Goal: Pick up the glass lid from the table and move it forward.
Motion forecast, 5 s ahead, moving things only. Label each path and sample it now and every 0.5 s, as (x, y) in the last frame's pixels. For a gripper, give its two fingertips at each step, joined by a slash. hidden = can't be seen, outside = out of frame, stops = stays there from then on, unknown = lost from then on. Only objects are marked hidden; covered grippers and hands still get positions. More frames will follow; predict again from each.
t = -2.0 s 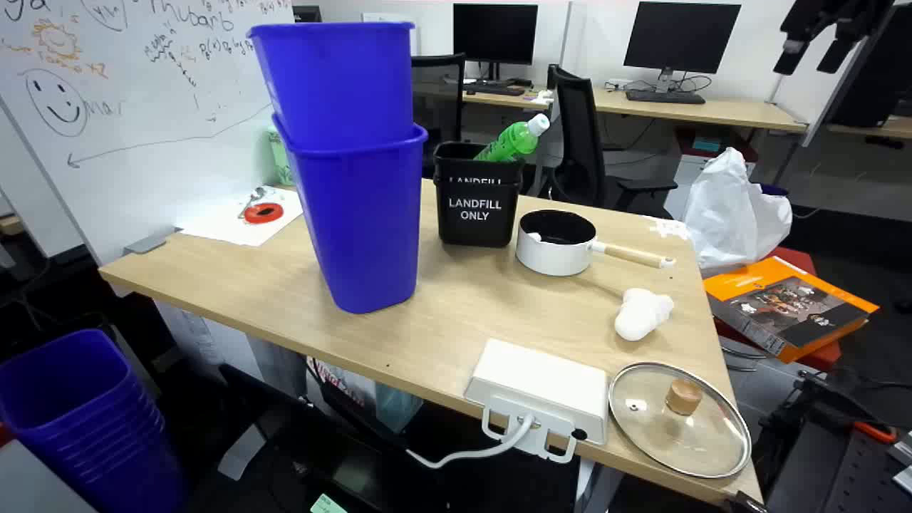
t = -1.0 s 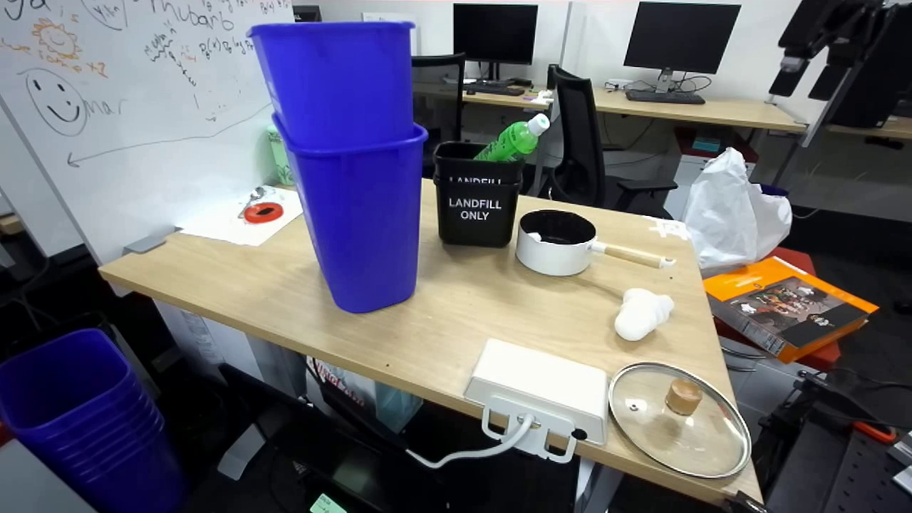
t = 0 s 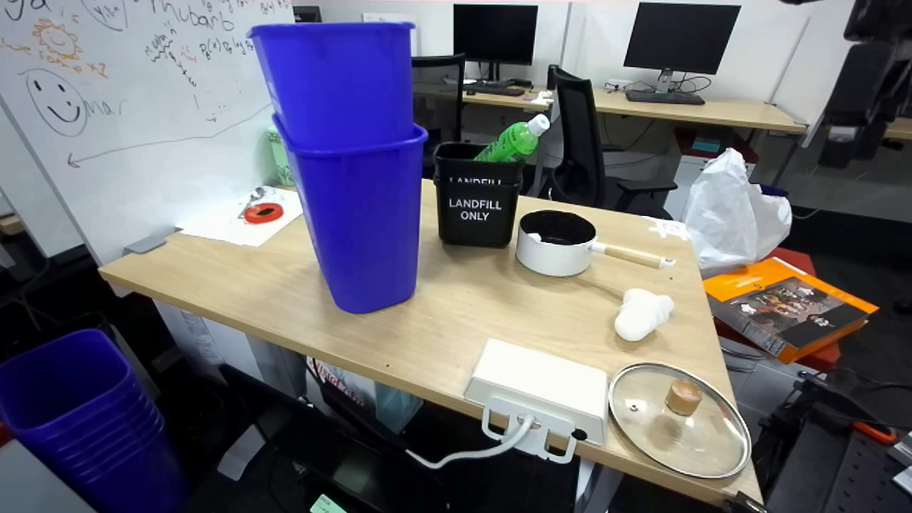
gripper: (857, 158)/(834, 167) (849, 208)/(830, 226) (850, 209)/(831, 227) (813, 232)/(791, 258) (755, 272)/(726, 295) (731, 289)/(703, 316) (731, 288)/(703, 315) (727, 284)/(697, 315) (728, 295)/(690, 324) (732, 316)/(690, 346) (730, 330)/(682, 360)

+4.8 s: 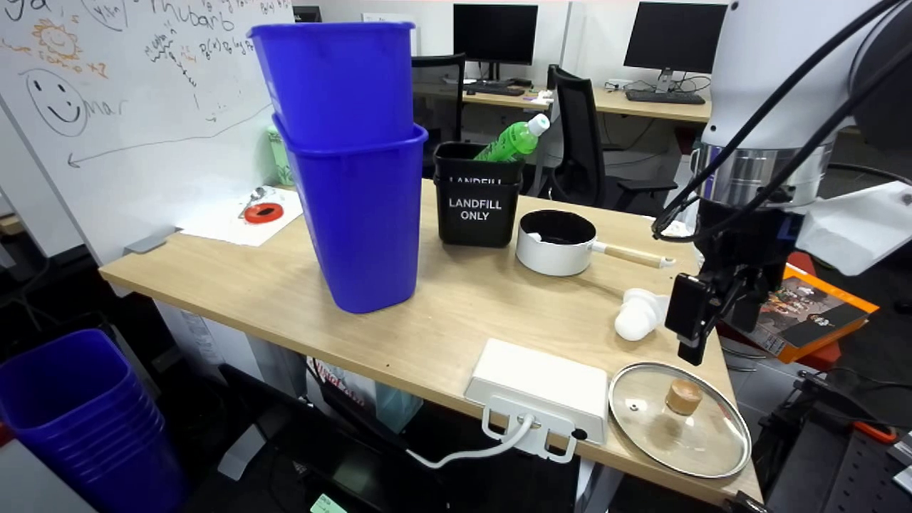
gripper: (735, 327)/(689, 357) (728, 331)/(680, 360) (725, 326)/(676, 356) (715, 333)/(660, 362) (716, 351)/(655, 375) (723, 378)/(657, 397) (725, 381)/(658, 392) (712, 379)/(644, 379) (707, 381)/(638, 375) (702, 386)/(632, 376) (694, 394)/(636, 383)

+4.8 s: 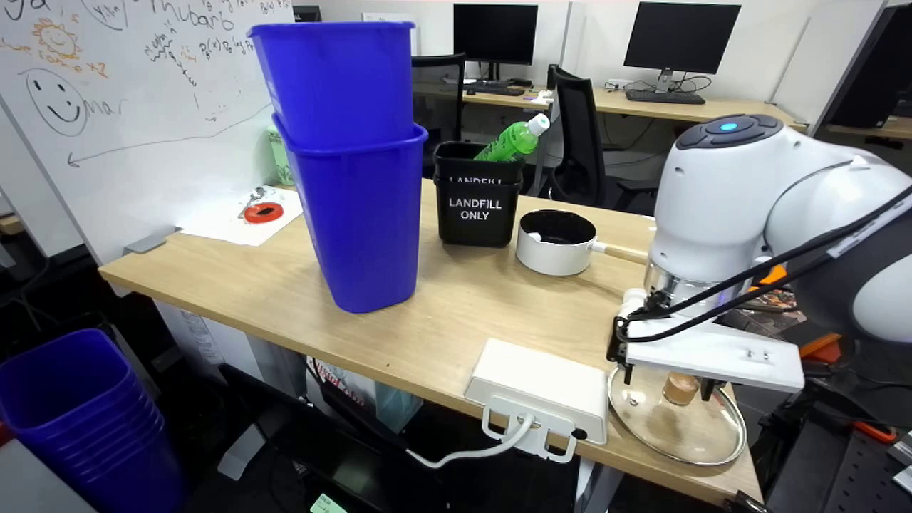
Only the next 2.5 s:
glass lid with wooden knob: (677, 410) (682, 394) (686, 377) (680, 366) (653, 364) (625, 363)
gripper: (698, 393)/(627, 380) (692, 390)/(656, 383) (688, 373)/(657, 369) (707, 333)/(674, 331) (671, 338)/(641, 336) (635, 345)/(609, 341)

